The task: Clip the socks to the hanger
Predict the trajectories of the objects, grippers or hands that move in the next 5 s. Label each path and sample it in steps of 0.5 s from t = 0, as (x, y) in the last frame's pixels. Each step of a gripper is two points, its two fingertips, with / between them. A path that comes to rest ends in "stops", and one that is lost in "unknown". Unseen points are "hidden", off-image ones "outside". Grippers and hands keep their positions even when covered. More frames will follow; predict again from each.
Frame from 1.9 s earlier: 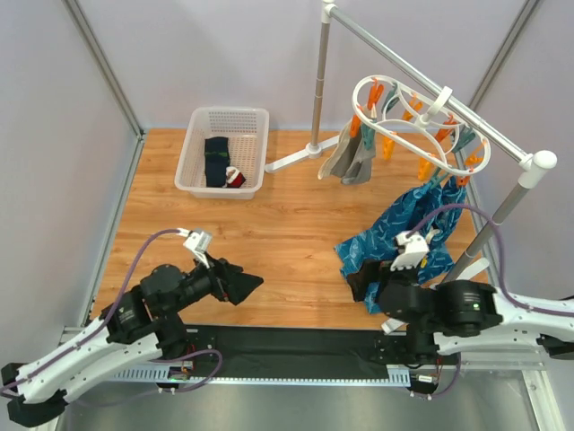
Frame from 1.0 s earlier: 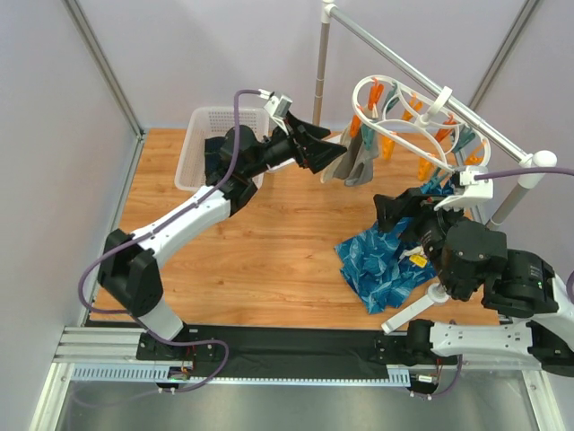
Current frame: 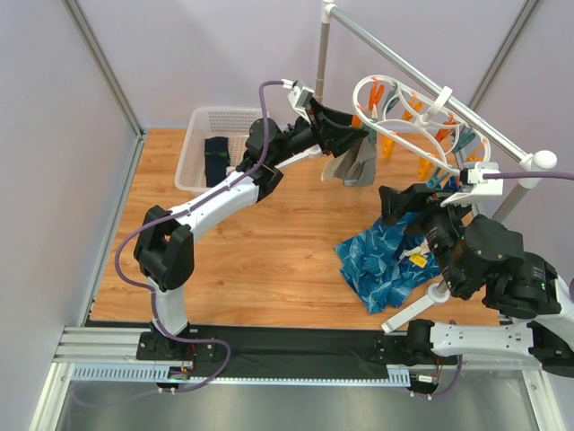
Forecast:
white round clip hanger: (421, 125) (417, 126) (410, 129) (406, 132) (407, 131) (405, 127) (401, 118) (393, 115) (393, 114) (397, 113) (407, 110)
grey sock: (361, 161) (355, 161) (348, 166) (342, 174) (356, 170) (350, 169) (355, 159) (340, 161) (344, 159) (341, 158) (354, 154)
beige and taupe sock: (341, 156) (336, 157) (329, 161) (321, 173) (334, 172) (330, 171) (336, 164) (317, 165) (323, 166) (319, 166) (332, 159)
robot's left gripper: (358, 118)/(367, 130) (361, 127)/(364, 131) (349, 134)/(352, 137) (341, 139)/(343, 142) (338, 135)/(339, 136) (340, 137)/(340, 138) (341, 137)/(341, 138) (343, 135)/(342, 135) (343, 135)/(342, 135) (344, 136)/(343, 136) (318, 141)/(322, 142)
robot's right gripper: (380, 187)/(418, 187) (366, 175)/(393, 177) (341, 159)/(364, 163) (333, 143)/(349, 149) (342, 133)/(354, 142) (343, 123)/(358, 135) (334, 116)/(351, 128) (331, 107)/(346, 115) (334, 107)/(342, 111) (339, 105)/(342, 107) (347, 110)/(351, 112)

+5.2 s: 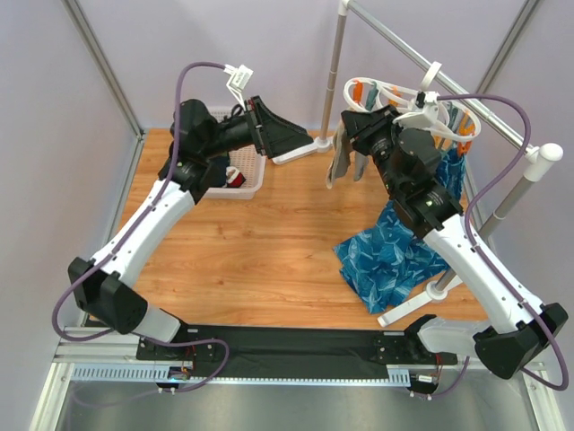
white round clip hanger: (412, 110) (404, 102) (404, 104) (403, 103) (403, 104) (405, 105) (406, 108) (400, 109) stops
grey sock: (361, 152) (349, 148) (351, 139) (351, 144) (347, 146) (354, 150) (350, 155) (344, 172) hidden (341, 163) (348, 161)
beige and taupe sock: (339, 155) (329, 151) (329, 141) (330, 143) (326, 145) (331, 154) (323, 160) (315, 176) (340, 155) (325, 157) (327, 159)
robot's left gripper: (307, 132)/(312, 137) (326, 137)/(337, 140) (326, 132)/(335, 139) (324, 96)/(324, 109) (341, 99)/(336, 113) (356, 120)/(354, 126) (342, 121)/(343, 123) (354, 132)/(357, 134) (336, 132)/(339, 134) (333, 131)/(336, 133) (336, 135)/(339, 137)
robot's right gripper: (348, 112)/(351, 114) (362, 110)/(375, 119) (362, 124)/(380, 131) (370, 153)/(387, 156) (386, 167)/(402, 168) (392, 170)/(408, 170) (369, 165)/(383, 167) (373, 143)/(385, 151) (338, 138)/(359, 144) (346, 140)/(363, 146) (341, 114)/(359, 126)

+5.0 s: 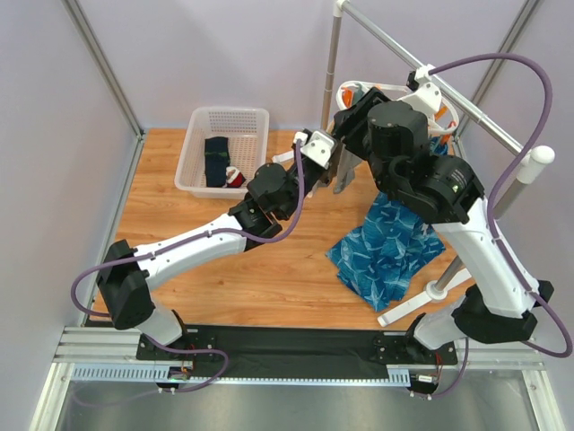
beige and taupe sock: (326, 160) (327, 157) (325, 165) (327, 162) (329, 160) (329, 162) (328, 169) (330, 171) (331, 171) (330, 161) (330, 173)
robot's left gripper: (336, 135)/(339, 137) (333, 131)/(336, 133) (337, 131)/(340, 133) (338, 131)/(341, 134) (338, 132)/(341, 134) (338, 132)/(341, 134) (327, 131)/(350, 150) (315, 123)/(325, 135) (334, 144)/(342, 155) (347, 138)/(352, 145) (354, 143)/(355, 144)
robot's right gripper: (341, 114)/(359, 126) (341, 117)/(357, 129) (333, 119)/(350, 131) (337, 115)/(351, 126) (340, 115)/(354, 124) (344, 115)/(355, 123) (345, 122)/(354, 127) (350, 127)/(358, 131) stops

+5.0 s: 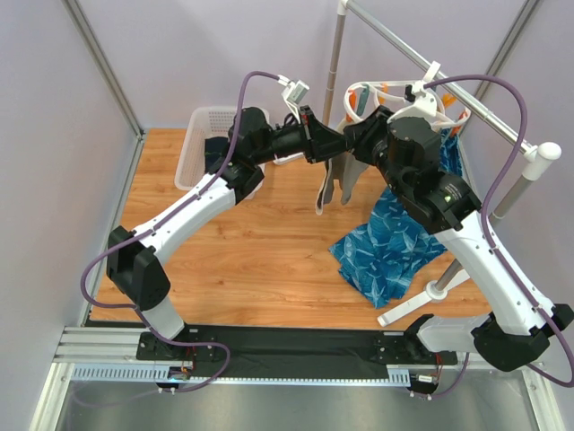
navy sock with green stripe: (217, 162) (217, 162) (217, 162) (217, 162) (217, 162) (217, 162) (217, 162) (219, 164) (226, 165) (231, 165) (231, 165)
white round clip hanger: (407, 105) (409, 104) (409, 103) (409, 104) (406, 101) (404, 99) (402, 98) (400, 96) stops
grey sock: (352, 169) (359, 162) (350, 172) (358, 164) (354, 165) (351, 165) (338, 172) (336, 170) (343, 174) (334, 170) (338, 178)
beige and taupe sock: (329, 173) (336, 168) (325, 174) (334, 171) (332, 169) (331, 167) (317, 171) (317, 163) (323, 166) (314, 164) (319, 169)
blue patterned cloth: (394, 229) (400, 222) (401, 220) (401, 220) (398, 217) (395, 214) (394, 209) stops
robot's left gripper: (353, 142)/(354, 144) (353, 146)/(356, 148) (351, 148)/(354, 150) (353, 149)/(356, 151) (333, 145)/(353, 160) (226, 131)/(240, 130) (222, 164)/(238, 160) (226, 171)/(233, 169) (237, 179)/(237, 179) (225, 158)/(244, 155) (222, 156)/(238, 154)
robot's right gripper: (349, 128)/(357, 131) (355, 125)/(370, 134) (351, 131)/(367, 139) (352, 132)/(361, 137) (355, 134)/(356, 135) (361, 139)/(362, 140) (357, 144)/(357, 145) stops

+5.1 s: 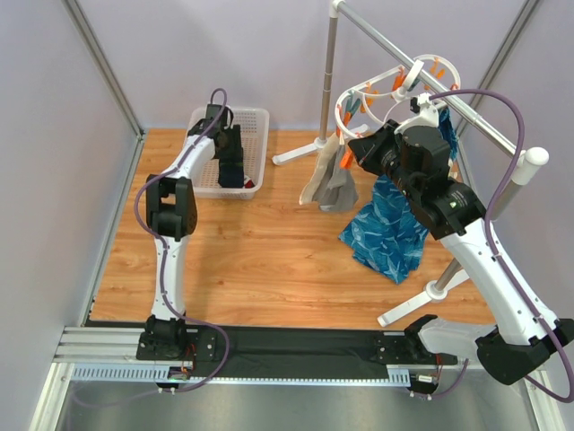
navy sock with green stripe: (231, 165) (231, 165) (232, 165) (235, 165) (228, 120) (245, 146) (233, 138) (224, 148) (228, 161) stops
grey sock: (338, 179) (327, 171) (338, 176) (327, 171) (338, 175) (329, 174) (331, 173) (329, 174) stops
beige and taupe sock: (319, 170) (310, 163) (318, 166) (309, 164) (318, 164) (312, 165) stops
robot's left gripper: (222, 157)/(238, 155) (219, 155)/(236, 153) (222, 156)/(233, 155) (231, 149)/(231, 149) (225, 109)/(225, 109) (244, 123)/(244, 123) (223, 101)/(223, 101) (223, 123)/(223, 123) (200, 141)/(213, 132) (222, 133)/(237, 131) (228, 158)/(242, 159)

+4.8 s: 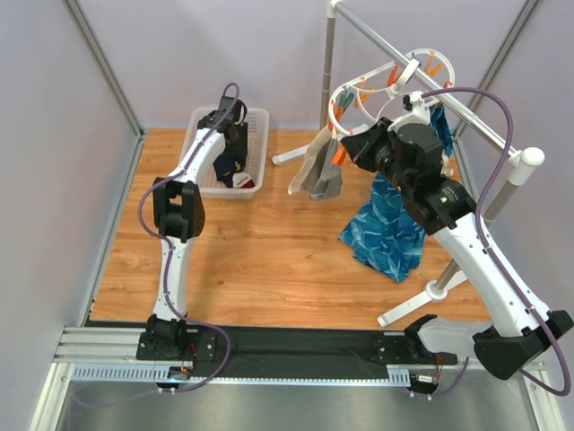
navy sock with green stripe: (225, 160) (228, 156) (231, 152) (243, 149) (283, 182) (299, 198) (300, 201) (303, 201) (304, 201) (308, 199) (310, 198)
navy Santa sock with yellow buckle: (237, 168) (237, 168) (237, 168) (236, 168) (234, 169) (227, 171) (225, 173) (222, 175) stops
white round clip hanger: (392, 92) (391, 92) (390, 92) (384, 92) (367, 92) (358, 92) (356, 92) (353, 94) stops
grey sock: (326, 171) (328, 172) (331, 173) (329, 173) (313, 171) (317, 176) (313, 169) (313, 172) (309, 171) stops
beige and taupe sock: (309, 162) (311, 162) (313, 162) (311, 162) (301, 160) (303, 162) (299, 162) stops
blue patterned cloth: (393, 206) (392, 205) (392, 205) (390, 204) (383, 199) (380, 197) (379, 196) stops
white plastic basket: (223, 152) (223, 152) (223, 152) (223, 152) (221, 153) (214, 154) (210, 154) (205, 155) stops
metal drying rack with white joints: (413, 156) (412, 156) (412, 156) (409, 156) (397, 154) (391, 153) (389, 153) stops
robot's left gripper: (228, 155)/(242, 155) (228, 163)/(240, 164) (234, 163)/(234, 163) (240, 120)/(240, 120) (287, 166)/(287, 166) (301, 174)/(301, 174) (302, 179)/(302, 179) (304, 174)/(304, 174) (307, 174)/(307, 174) (311, 172)/(311, 172) (312, 171)/(312, 171)
robot's right gripper: (346, 141)/(346, 141) (345, 141)/(345, 141) (345, 141)/(345, 141) (340, 141)/(341, 141) (328, 142)/(329, 142) (324, 144)/(324, 144) (323, 146)/(324, 146) stops

